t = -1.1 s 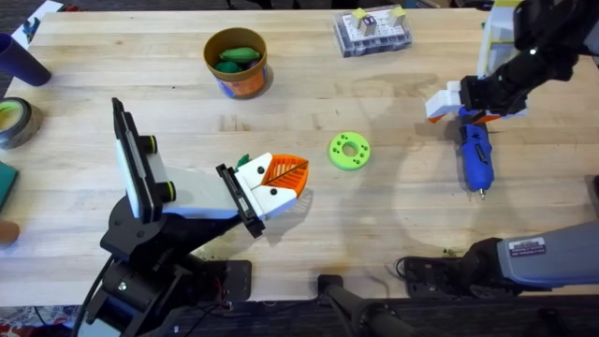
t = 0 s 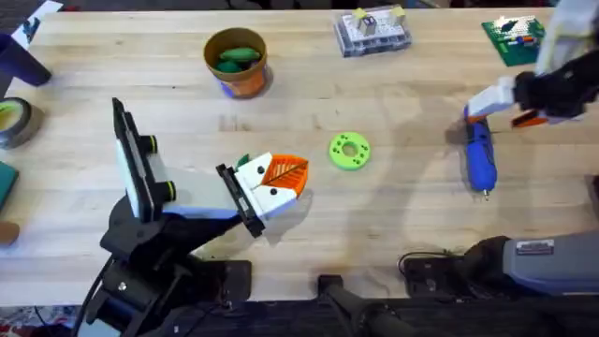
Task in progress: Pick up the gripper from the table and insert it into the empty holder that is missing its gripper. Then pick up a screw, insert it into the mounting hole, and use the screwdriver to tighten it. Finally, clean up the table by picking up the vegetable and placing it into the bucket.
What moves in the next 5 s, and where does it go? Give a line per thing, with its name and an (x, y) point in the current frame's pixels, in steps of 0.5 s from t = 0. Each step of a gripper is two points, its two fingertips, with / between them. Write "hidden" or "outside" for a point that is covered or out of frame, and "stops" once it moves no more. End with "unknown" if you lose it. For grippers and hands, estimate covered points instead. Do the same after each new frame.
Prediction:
blue electric screwdriver: (480, 150) (477, 150) (477, 150) (478, 144) (502, 101) (484, 57) (383, 45) (269, 71) (239, 77) stops
right gripper: (469, 122)/(513, 126) (448, 131)/(489, 136) (451, 133)/(481, 137) (459, 127)/(481, 131) (486, 82)/(505, 86) (471, 34)/(487, 34) (372, 15)/(386, 6) (239, 73)/(260, 39) (209, 81)/(225, 47) stops

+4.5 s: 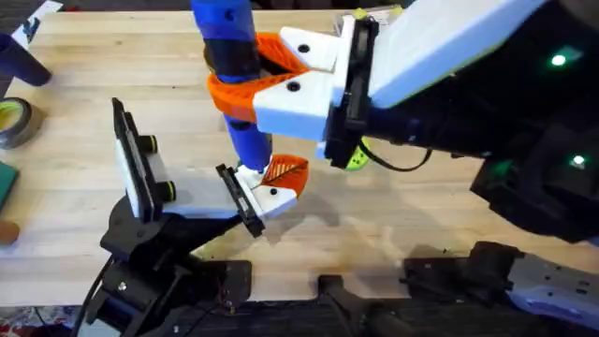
right gripper: (208, 83)/(224, 50) (207, 82)/(223, 49) (206, 81)/(222, 48) (206, 83)/(222, 49) (207, 85)/(223, 51) (209, 87)/(225, 53) (234, 85)/(247, 63) (275, 80)/(282, 77) (315, 75)/(317, 91) (356, 70)/(352, 105) (373, 71)/(364, 120)

